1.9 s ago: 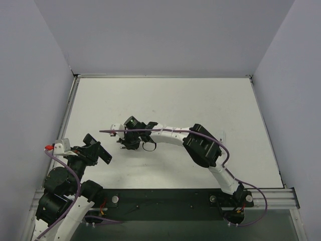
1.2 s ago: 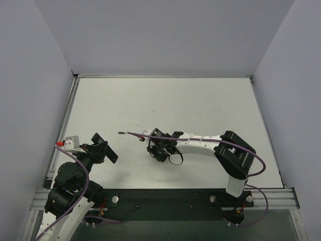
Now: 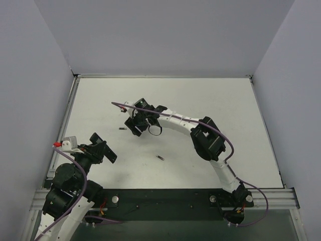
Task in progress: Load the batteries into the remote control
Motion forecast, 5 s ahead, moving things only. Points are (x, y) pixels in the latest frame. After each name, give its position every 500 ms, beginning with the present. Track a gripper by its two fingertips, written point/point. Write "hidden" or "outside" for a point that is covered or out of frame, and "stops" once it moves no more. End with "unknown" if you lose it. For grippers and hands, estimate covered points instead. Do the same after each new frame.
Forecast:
black remote control: (103, 148) (107, 149) (110, 149) (114, 150) (115, 151) (121, 151) (130, 145) (129, 143) stops
robot's left gripper: (101, 141)/(104, 141) (102, 142)/(104, 142) (109, 144)/(111, 143) (113, 144)/(115, 143) (114, 144)/(116, 144) (120, 144)/(122, 144) (129, 138)/(130, 139) (130, 135)/(131, 136) stops
robot's right gripper: (133, 134)/(138, 126) (137, 137)/(142, 130) (155, 153)/(159, 149) (158, 159)/(161, 157) (157, 159)/(158, 157) (156, 154)/(156, 154) (152, 145)/(152, 145) (137, 150)/(137, 150) (135, 150)/(135, 150) stops

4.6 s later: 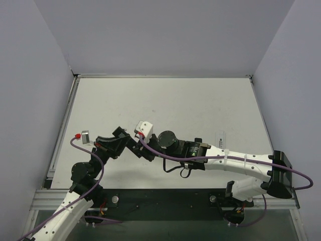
black remote control: (128, 142) (128, 142) (128, 142) (127, 141) (125, 142) (112, 144) (94, 148) (87, 150) (94, 150) (116, 147) (130, 144)
robot's left gripper: (128, 134)/(129, 135) (128, 134)/(129, 135) (128, 134)/(129, 135) (129, 135)/(129, 135) (128, 137)/(129, 136) (103, 134)/(106, 134) (83, 141)/(86, 141) (84, 143)/(87, 143) (90, 143)/(93, 142) (116, 141)/(118, 141) (129, 135)/(130, 135)
robot's right gripper: (134, 150)/(134, 150) (133, 152)/(134, 150) (132, 154)/(134, 151) (132, 152)/(134, 150) (138, 155)/(142, 148) (146, 182)/(146, 172) (134, 198)/(130, 191) (133, 197)/(133, 196) (134, 196)/(134, 196) (144, 172)/(144, 172) (144, 147)/(144, 147)

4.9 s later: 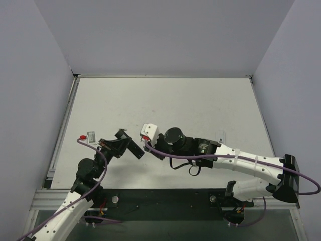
black remote control: (130, 144) (130, 140) (130, 138) (129, 138) (129, 138) (129, 138) (129, 138) (129, 138) (130, 139) (134, 143) (138, 146)
robot's left gripper: (129, 137)/(130, 137) (130, 132)/(130, 132) (128, 131)/(128, 130) (128, 131)/(128, 130) (128, 131)/(128, 131) (128, 131)/(128, 131) (128, 132)/(128, 131) (127, 131)/(127, 130) (129, 132)/(129, 131) (135, 137)/(135, 136) (140, 140)/(140, 139)
robot's right gripper: (145, 149)/(145, 149) (138, 142)/(138, 142) (134, 141)/(135, 141) (133, 142)/(133, 142) (134, 143)/(134, 143) (134, 144)/(134, 144) (134, 145)/(135, 143) (132, 148)/(136, 142) (134, 149)/(142, 139) (142, 151)/(144, 139) (144, 155)/(143, 149)

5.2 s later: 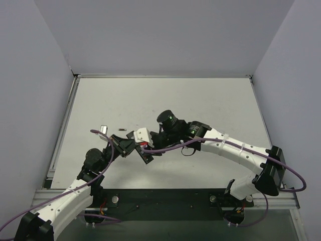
black remote control: (140, 148) (140, 147) (140, 147) (139, 147) (138, 146) (137, 144) stops
robot's left gripper: (140, 140)/(140, 139) (141, 140)/(141, 139) (141, 140)/(141, 139) (140, 138)/(140, 137) (138, 138)/(138, 137) (137, 137)/(137, 136) (135, 136)/(135, 135) stops
robot's right gripper: (143, 155)/(142, 151) (141, 154)/(140, 151) (141, 154)/(140, 153) (140, 153)/(139, 152) (139, 153)/(138, 152) (139, 154)/(138, 149) (136, 160)/(135, 148) (133, 156)/(135, 142) (138, 143)/(147, 131) (137, 148)/(144, 141) (138, 149)/(142, 145)

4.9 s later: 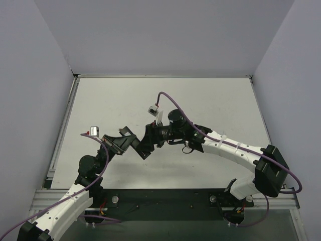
robot's left gripper: (135, 135)/(134, 135) (135, 135)/(134, 134) (135, 136)/(135, 135) (136, 137)/(137, 137) (138, 136)/(139, 135) (140, 137)/(140, 136) stops
robot's right gripper: (137, 149)/(142, 145) (138, 149)/(140, 147) (137, 149)/(142, 143) (145, 145)/(148, 137) (148, 154)/(147, 147) (147, 154)/(146, 149) (146, 153)/(145, 148) (144, 153)/(143, 149) (144, 152)/(144, 151) (143, 156)/(142, 156) (142, 159)/(142, 158)

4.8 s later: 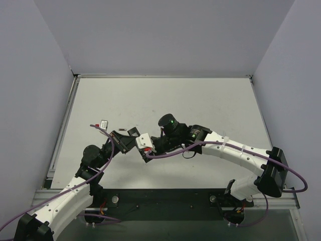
black remote control: (140, 145) (140, 145) (140, 145) (140, 145) (140, 145) (140, 145) (136, 139) (130, 139) (109, 142) (103, 146) (103, 146)
small battery: hidden hidden (145, 152) (145, 152) (145, 152) (145, 152) hidden (136, 145) (116, 148) (109, 152) (108, 153)
robot's left gripper: (142, 137)/(142, 137) (142, 137)/(142, 136) (142, 137)/(142, 136) (142, 137)/(142, 136) (142, 137)/(142, 136) (142, 137)/(142, 136) (138, 132)/(138, 132) (129, 131)/(130, 131) (102, 135)/(104, 134) (100, 139)/(103, 139) (102, 140)/(105, 140)
robot's right gripper: (142, 158)/(142, 158) (143, 159)/(143, 158) (142, 153)/(142, 151) (142, 152)/(141, 150) (142, 152)/(142, 151) (141, 152)/(141, 152) (141, 160)/(141, 160) (144, 161)/(143, 152) (135, 131)/(139, 123) (124, 135)/(128, 127) (120, 130)/(122, 122)

